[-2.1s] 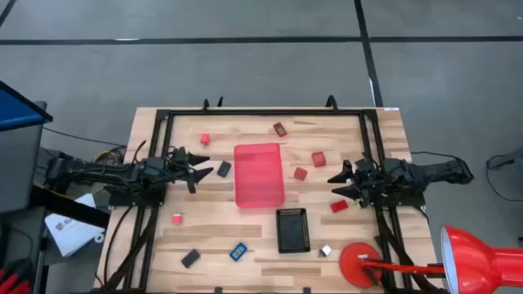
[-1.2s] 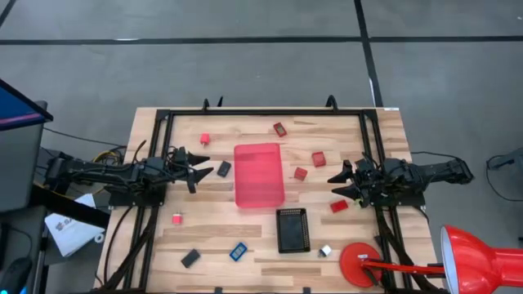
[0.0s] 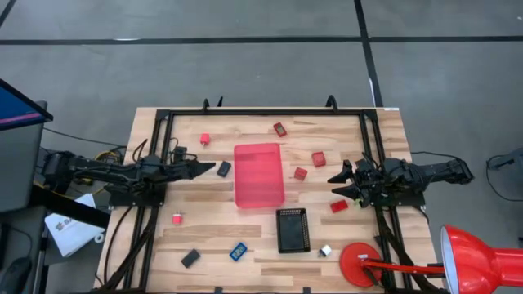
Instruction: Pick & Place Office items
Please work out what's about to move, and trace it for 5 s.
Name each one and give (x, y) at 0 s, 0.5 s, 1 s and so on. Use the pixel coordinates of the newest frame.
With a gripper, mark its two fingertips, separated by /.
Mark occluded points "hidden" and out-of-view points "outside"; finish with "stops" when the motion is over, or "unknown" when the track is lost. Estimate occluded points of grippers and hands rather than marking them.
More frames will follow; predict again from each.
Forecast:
robot's left gripper: (216, 164)/(215, 165) (220, 151)/(220, 150) (228, 146)/(227, 145) (228, 138)/(230, 139) (228, 135)/(233, 142) (196, 158)/(203, 163) (193, 221)/(198, 223) (237, 223)/(242, 225) (220, 198)/(229, 202) (173, 221)/(185, 221) (170, 219)/(187, 219)
robot's right gripper: (332, 190)/(328, 181) (331, 187)/(328, 179) (362, 133)/(356, 131) (400, 110)/(388, 112) (386, 111)/(375, 109) (378, 91)/(371, 86) (379, 102)/(374, 98) (389, 100)/(382, 96) (397, 99)/(388, 95) (397, 102)/(387, 98) (400, 99)/(390, 95)

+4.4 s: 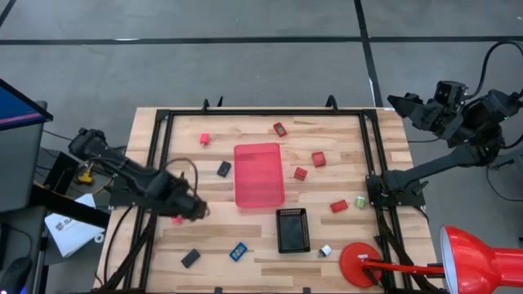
pink plug charger: (177, 219) hidden hidden hidden hidden hidden (250, 139) (249, 148) (248, 157) stops
robot's left gripper: (176, 216)/(188, 217) (171, 220)/(187, 220) (173, 219)/(189, 219) (179, 221)/(189, 220) (187, 222)/(194, 222) (232, 207)/(236, 207) (256, 149)/(258, 151) (243, 145)/(245, 150) (252, 162)/(253, 168) (247, 157)/(247, 164) (246, 153)/(247, 159)
robot's right gripper: (397, 102)/(387, 98) (400, 99)/(390, 95) (399, 98)/(389, 94) (394, 100)/(385, 95) (392, 100)/(384, 96) (392, 101)/(384, 96) (394, 103)/(385, 98) (393, 104)/(385, 98) (392, 102)/(385, 96) (388, 103)/(381, 97) (387, 103)/(380, 97)

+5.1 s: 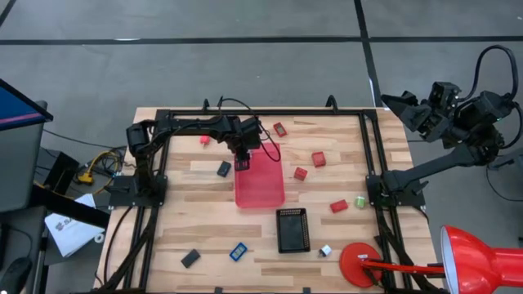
robot's left gripper: (246, 153)/(247, 160) (246, 157)/(247, 164) (247, 153)/(249, 162) (223, 135)/(233, 139) (203, 137)/(217, 138) (204, 137)/(219, 139) (199, 132)/(213, 133) (202, 138)/(214, 139) (208, 135)/(215, 136) (231, 128)/(237, 129) (256, 159)/(257, 164)
robot's right gripper: (387, 103)/(380, 97) (387, 103)/(380, 97) (386, 104)/(380, 98) (382, 105)/(376, 99) (382, 109)/(375, 103) (383, 107)/(376, 100) (377, 109)/(370, 102) stops

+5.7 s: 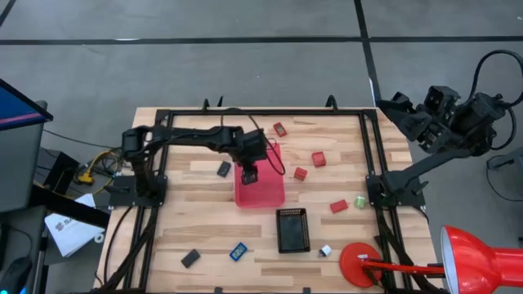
robot's left gripper: (255, 167)/(256, 174) (253, 171)/(254, 179) (252, 167)/(253, 175) (257, 163)/(258, 171) (266, 130)/(268, 139) (215, 164)/(220, 173) (218, 154)/(225, 167) (214, 151)/(220, 158) (214, 153)/(218, 162) stops
robot's right gripper: (386, 112)/(377, 103) (389, 109)/(380, 100) (389, 109)/(379, 100) (389, 109)/(380, 100) (388, 110)/(379, 101) (391, 108)/(381, 99) (381, 126)/(371, 118) (385, 116)/(376, 108) (386, 100)/(380, 95) (332, 156)/(340, 151) (302, 168)/(310, 159)

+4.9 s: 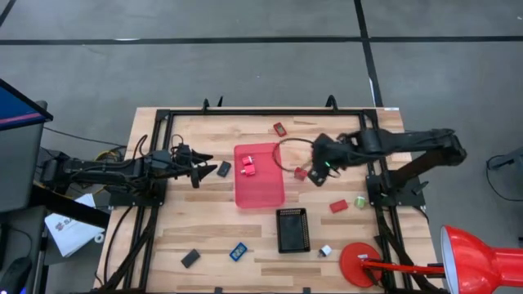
dark red cube charger: (301, 174) (301, 174) (301, 174) (300, 173) (291, 173) (277, 173) (261, 169) stops
robot's right gripper: (311, 165)/(319, 156) (303, 176)/(308, 166) (301, 178)/(305, 168) (298, 181)/(302, 172) (297, 173)/(299, 168) (273, 173)/(275, 169) (259, 169)/(262, 164) (270, 149)/(276, 142) (316, 150)/(327, 150) (308, 157)/(322, 155) (308, 163)/(324, 159)

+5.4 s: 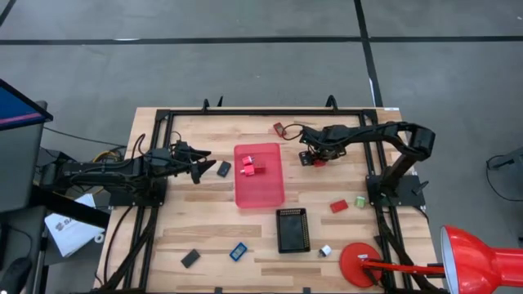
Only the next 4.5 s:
dark red plug charger: (319, 160) (305, 163) (272, 158) (265, 162) (262, 181) (264, 179) (261, 178) (256, 180) (250, 182) (246, 183)
robot's right gripper: (311, 162)/(323, 159) (297, 166)/(305, 164) (267, 161)/(274, 158) (261, 171)/(265, 164) (262, 192)/(265, 184) (261, 187)/(265, 179) (257, 185)/(262, 176) (257, 186)/(261, 177) (254, 180)/(260, 170) (290, 188)/(295, 176)

